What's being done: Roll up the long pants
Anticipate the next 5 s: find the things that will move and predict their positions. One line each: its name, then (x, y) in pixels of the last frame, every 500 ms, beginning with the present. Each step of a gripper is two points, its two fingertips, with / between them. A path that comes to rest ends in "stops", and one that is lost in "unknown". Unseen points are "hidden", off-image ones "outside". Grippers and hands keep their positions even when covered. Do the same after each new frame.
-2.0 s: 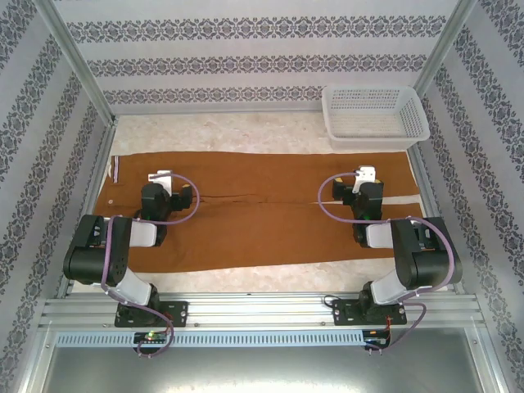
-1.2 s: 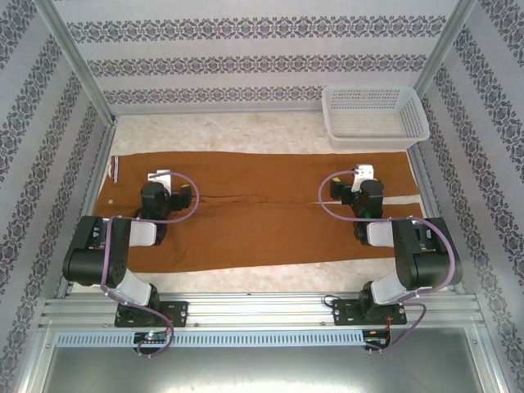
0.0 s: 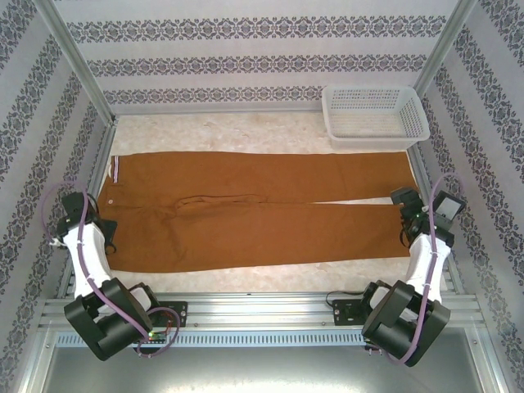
brown long pants: (252, 210) (252, 210) (252, 210) (251, 211) (251, 210) (251, 209) (252, 208) (253, 202) (254, 188) (258, 186) (253, 182)
robot's left gripper: (96, 266)/(106, 236) (103, 278)/(110, 249) (103, 268)/(106, 250) (104, 253)/(104, 252) (105, 250)/(105, 249) (103, 239)/(102, 238) (104, 239)/(104, 238) (103, 236)/(103, 235) (94, 219)/(94, 218) (93, 210)/(93, 209) (95, 194)/(95, 193)
robot's right gripper: (398, 196)/(408, 222) (400, 203)/(407, 230) (402, 223)/(405, 251) (399, 240)/(401, 265) (403, 257)/(403, 258) (401, 247)/(403, 267) (402, 265)/(402, 265) (413, 244)/(413, 245) (423, 197)/(423, 198) (421, 185)/(421, 185) (409, 155)/(409, 156)

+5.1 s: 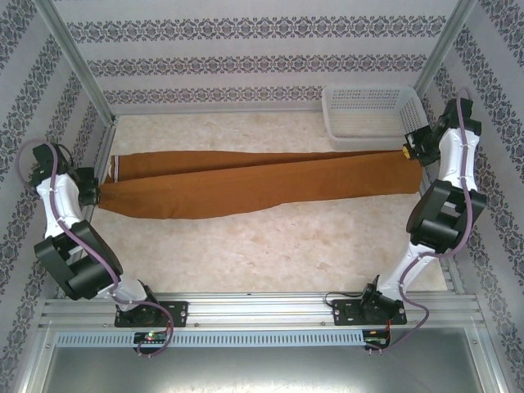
brown long pants: (252, 181) (256, 176) (249, 178) (249, 178) (248, 179) (246, 184) (246, 190) (249, 196) stops
robot's left gripper: (95, 190)/(95, 189) (105, 173)/(106, 164) (89, 173)/(89, 167) (135, 185)/(135, 185) (135, 193)/(135, 193) (119, 204)/(119, 204) (117, 223)/(117, 223) (112, 224)/(118, 196) (114, 218)/(120, 189) stops
robot's right gripper: (408, 152)/(408, 153) (411, 146)/(412, 147) (421, 131)/(430, 143) (381, 157)/(382, 157) (375, 166)/(376, 166) (369, 186)/(370, 186) (371, 204)/(372, 204) (376, 183)/(399, 191) (398, 203)/(419, 215) (398, 208)/(417, 219) (409, 215)/(410, 215)

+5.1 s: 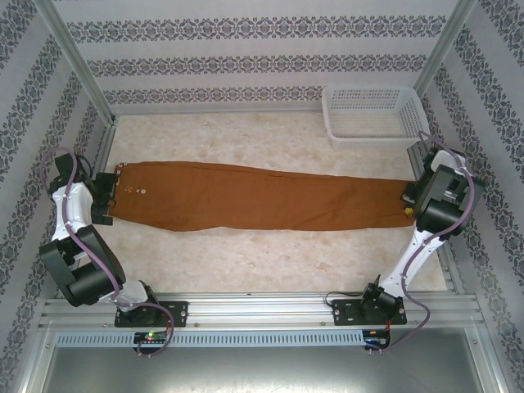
brown long pants: (251, 199) (246, 195) (239, 186) (232, 177) (231, 166) (258, 146) (283, 165) (272, 183) (260, 188) (254, 189) (251, 190)
robot's left gripper: (112, 215)/(117, 186) (113, 213)/(117, 184) (113, 207)/(118, 176) (110, 204)/(115, 173) (112, 204)/(117, 173) (116, 202)/(122, 172) (117, 202)/(123, 172) stops
robot's right gripper: (409, 214)/(410, 215) (388, 170)/(389, 171) (301, 150)/(302, 151) (259, 121)/(260, 121) (310, 62)/(310, 63) (414, 26)/(413, 27) (390, 28)/(390, 29) (271, 116)/(272, 116) (223, 133)/(224, 134) (205, 145)/(206, 146) (193, 151)/(209, 164)

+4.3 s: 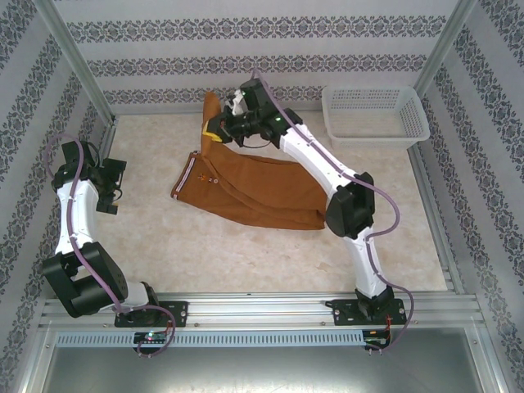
brown long pants: (255, 188) (252, 190) (249, 191) (246, 192) (243, 194) (240, 196) stops
robot's left gripper: (117, 202)/(123, 172) (117, 203)/(124, 173) (126, 191)/(129, 181) (195, 184)/(195, 184) (221, 170)/(221, 170) (245, 156)/(245, 156) (227, 140)/(248, 124) (192, 197)/(214, 181) (205, 227)/(213, 220) (216, 233)/(216, 233) (205, 250)/(205, 250)
robot's right gripper: (206, 133)/(206, 134) (203, 152)/(209, 158) (206, 156)/(218, 162) (282, 179)/(283, 179) (284, 212)/(284, 212) (232, 228)/(233, 228) (228, 217)/(248, 203) (265, 255)/(278, 232) (266, 245)/(268, 239) (249, 233)/(249, 232) (273, 244)/(273, 244)

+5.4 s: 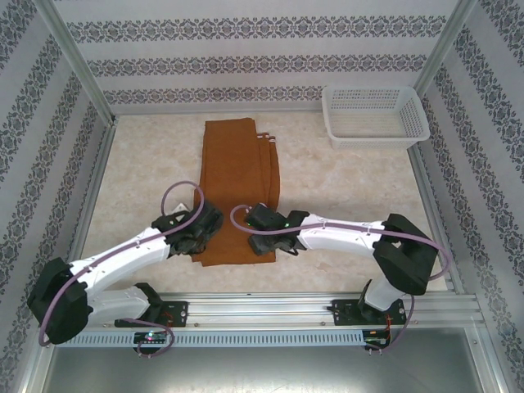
brown long pants: (236, 195) (236, 195) (236, 195) (236, 192) (233, 188) (232, 184) (232, 181) (232, 179) (232, 177) stops
robot's left gripper: (195, 240)/(212, 225) (174, 217)/(197, 195) (170, 218)/(193, 195) (172, 223)/(194, 200) (175, 226)/(196, 203) (176, 231)/(197, 208) (181, 235)/(201, 211) (191, 247)/(207, 220) (197, 218)/(198, 217) (197, 214)/(198, 212) (185, 219)/(187, 217)
robot's right gripper: (257, 243)/(271, 235) (249, 265)/(259, 245) (254, 269)/(260, 248) (256, 254)/(256, 253) (242, 244)/(243, 244) (244, 241)/(245, 241) (241, 222)/(241, 221) (241, 224)/(241, 223) (242, 225)/(243, 225) (245, 222)/(246, 221) (250, 241)/(260, 227)

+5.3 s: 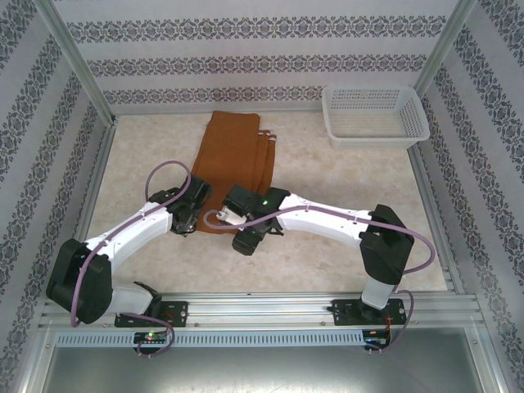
brown long pants: (232, 174) (232, 174) (232, 172) (233, 169) (230, 171) (226, 171) (226, 171) (226, 170) (226, 167) (231, 163) (237, 159)
robot's left gripper: (186, 220)/(187, 218) (186, 220)/(187, 218) (186, 216)/(187, 213) (194, 198)/(195, 196) (198, 200)/(199, 199) (188, 196)/(190, 195) (189, 196)/(190, 195) (190, 197)/(191, 196) (189, 195)/(192, 192) (174, 186)/(193, 163) (182, 209)/(201, 186)
robot's right gripper: (243, 246)/(253, 229) (237, 238)/(245, 217) (242, 227)/(243, 226) (246, 216)/(247, 216) (258, 224)/(265, 219) (240, 226)/(250, 209) (225, 241)/(230, 220) (217, 226)/(221, 206) (218, 212)/(218, 212) (229, 208)/(229, 207) (230, 193)/(230, 192)

